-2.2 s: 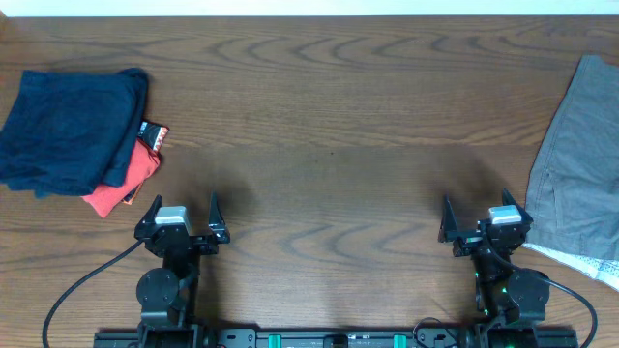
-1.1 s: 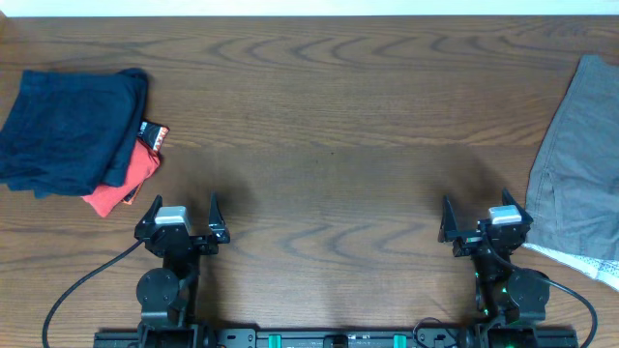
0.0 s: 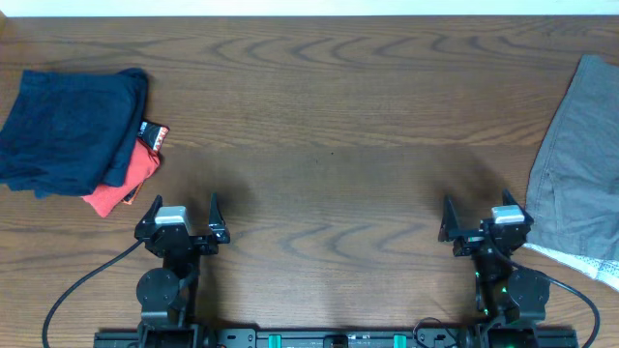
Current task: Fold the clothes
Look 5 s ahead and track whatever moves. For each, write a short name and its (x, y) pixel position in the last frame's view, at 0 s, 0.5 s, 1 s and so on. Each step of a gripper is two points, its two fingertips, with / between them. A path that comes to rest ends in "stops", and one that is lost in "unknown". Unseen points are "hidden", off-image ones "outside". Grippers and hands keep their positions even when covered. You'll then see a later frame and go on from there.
grey shorts: (584, 178) (584, 178) (584, 178) (584, 178) (584, 177) (568, 174) (497, 166) (469, 163) (441, 161) (429, 159) (397, 146)
robot's left gripper: (163, 197)/(214, 195) (166, 207)/(216, 202) (180, 209)/(228, 203) (182, 209)/(230, 203) (182, 208)/(229, 202) (182, 205)/(229, 199) (179, 182)/(227, 176) (192, 186)/(236, 175) (264, 198)/(300, 187) (307, 176)/(336, 166) (304, 135)/(304, 134)
robot's right gripper: (447, 196)/(501, 191) (461, 202)/(515, 205) (460, 184)/(513, 188) (523, 221)/(569, 250) (519, 227)/(559, 251) (523, 235)/(523, 235) (371, 141)/(375, 140) (396, 154)/(418, 155) (486, 174)/(520, 187) (500, 188)/(537, 204) (500, 192)/(537, 208)

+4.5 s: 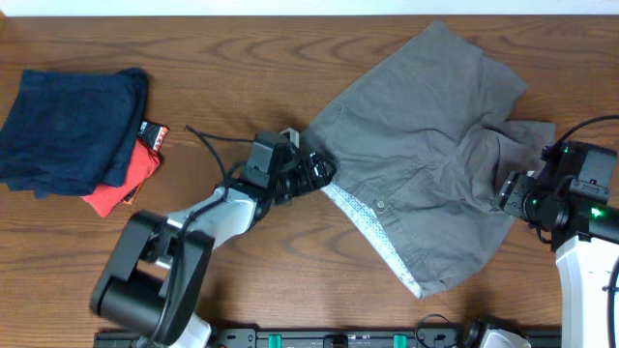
grey shorts: (429, 159) (397, 146) (375, 136) (368, 133) (368, 133) (368, 133) (369, 133) (371, 134) (383, 141) (404, 159) (397, 160)
robot's left gripper: (307, 176)/(336, 166) (304, 135)/(304, 134) (258, 117)/(278, 90) (304, 220)/(339, 206) (301, 218)/(339, 209) (292, 207)/(329, 201) (301, 209)/(330, 206) (301, 209)/(330, 206) (299, 212)/(328, 210) (289, 219)/(324, 215) (258, 218)/(302, 211)
robot's right gripper: (500, 188)/(537, 204) (500, 192)/(537, 208) (491, 193)/(525, 207) (444, 195)/(470, 205) (437, 190)/(457, 196) (414, 176)/(434, 179) (415, 183)/(415, 183) (458, 159)/(458, 159) (555, 142)/(555, 142) (555, 185)/(587, 200) (483, 217)/(525, 239)

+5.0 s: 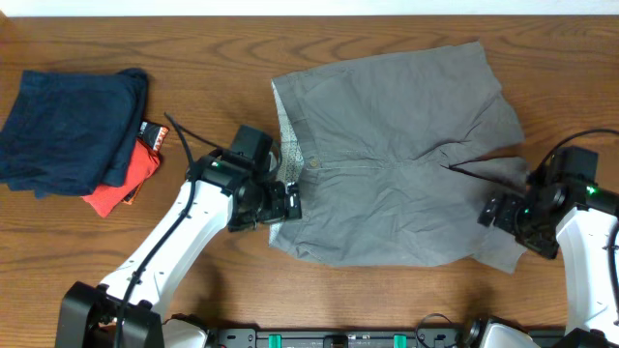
grey shorts: (397, 160) (397, 160) (397, 160) (397, 160) (395, 162) (388, 166) (388, 167) (381, 161) (379, 158) stops
robot's left gripper: (257, 221)/(300, 214) (262, 257)/(298, 231) (287, 242)/(288, 241) (286, 244)/(287, 243) (287, 237)/(288, 237) (273, 239)/(274, 239) (256, 207)/(257, 206) (249, 154)/(250, 154) (250, 136)/(261, 129) (247, 147)/(279, 126) (250, 183)/(286, 165)
robot's right gripper: (480, 219)/(524, 243) (476, 223)/(510, 262) (469, 240)/(496, 281) (490, 235)/(505, 261) (490, 252)/(490, 252) (525, 218)/(525, 218) (535, 151)/(535, 151) (487, 112)/(487, 112) (466, 83)/(474, 87) (450, 117)/(460, 122) (462, 186)/(474, 190)

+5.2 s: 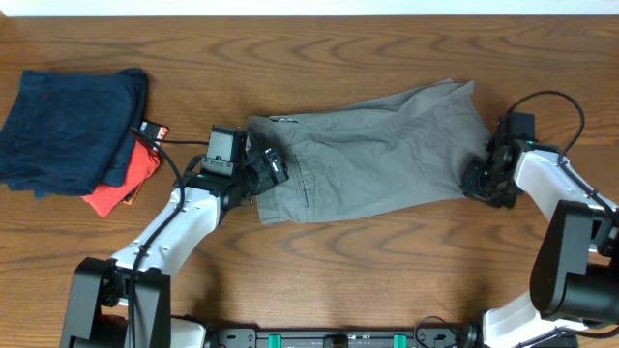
grey shorts: (375, 158) (366, 162) (357, 166) (347, 168) (341, 168) (341, 168) (347, 165) (360, 163) (364, 171) (365, 173) (375, 174)
robot's left gripper: (250, 183)/(286, 166) (264, 180)/(290, 167) (280, 190)/(280, 190) (274, 175)/(275, 175) (279, 157)/(280, 157) (279, 159)/(280, 158) (300, 138)/(301, 138) (362, 146)/(363, 146) (353, 127)/(367, 125) (319, 148)/(333, 143) (337, 212)/(352, 207)
robot's right gripper: (470, 194)/(481, 199) (487, 171)/(503, 178) (434, 155)/(438, 155) (357, 184)/(359, 183) (320, 200)/(327, 198) (427, 162)/(437, 162) (421, 189)/(428, 189) (403, 194)/(410, 194) (436, 182)/(452, 185) (384, 165)/(398, 164) (401, 220)/(412, 221)

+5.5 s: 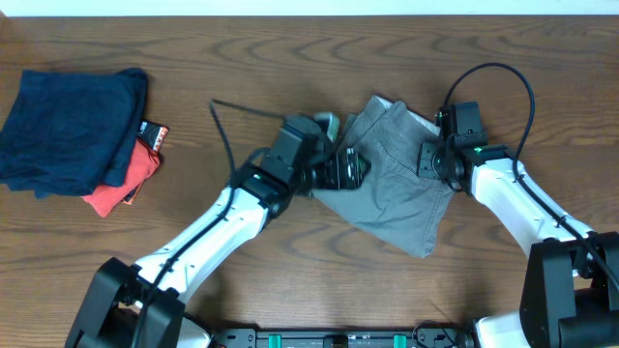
grey shorts: (389, 176) (389, 176) (389, 176) (393, 181) (285, 89) (93, 93) (87, 110) (93, 110) (93, 113) (91, 117) (85, 120)
robot's left gripper: (331, 156)/(370, 159) (334, 134)/(368, 144) (342, 146)/(369, 154) (361, 163)/(362, 163) (245, 74)/(246, 73) (50, 96)/(51, 95) (23, 143)/(34, 118) outside (43, 132)/(54, 96) (38, 144)/(46, 108) (84, 76)/(112, 52)
robot's right gripper: (421, 161)/(443, 164) (416, 166)/(440, 169) (416, 171)/(441, 173) (420, 175)/(445, 177) (454, 158)/(484, 165) (455, 162)/(485, 168) (455, 162)/(485, 168) (454, 163)/(485, 169) (454, 173)/(485, 179) (445, 173)/(494, 182) (441, 160)/(488, 170)

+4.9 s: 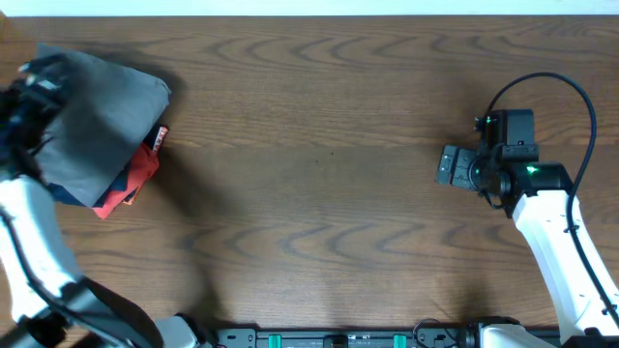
robot's left gripper: (47, 83)/(72, 55) (208, 149)/(251, 139) (193, 192)/(244, 189) (164, 214)/(221, 215) (164, 231)/(220, 232) (164, 231)/(220, 232) (164, 231)/(220, 232) (164, 231)/(220, 232) (164, 231)/(220, 232) (164, 231)/(220, 232) (148, 240)/(201, 229)
robot's right gripper: (442, 163)/(490, 173) (454, 179)/(502, 194) (467, 193)/(517, 210) (484, 218)/(540, 229) (474, 242)/(528, 255) (467, 224)/(524, 226) (449, 192)/(503, 186) (434, 200)/(486, 189) stops

